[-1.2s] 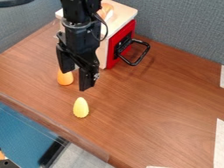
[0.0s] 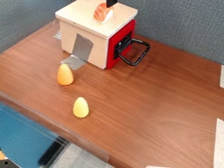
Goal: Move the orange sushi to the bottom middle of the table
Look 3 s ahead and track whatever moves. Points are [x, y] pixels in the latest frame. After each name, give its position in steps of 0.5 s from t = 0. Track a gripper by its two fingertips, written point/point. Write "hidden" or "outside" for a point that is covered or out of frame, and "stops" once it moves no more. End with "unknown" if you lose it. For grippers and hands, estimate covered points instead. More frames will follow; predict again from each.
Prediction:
orange salmon sushi: [104, 13] [103, 13] [106, 11] [117, 28] [127, 62] [132, 100] [135, 122]
black robot gripper: [91, 0]/[110, 7] [92, 9]/[109, 15] [98, 14]/[113, 20] [110, 32]/[124, 40] [120, 65]/[134, 75] [125, 100]/[137, 113] [128, 121]/[139, 135]

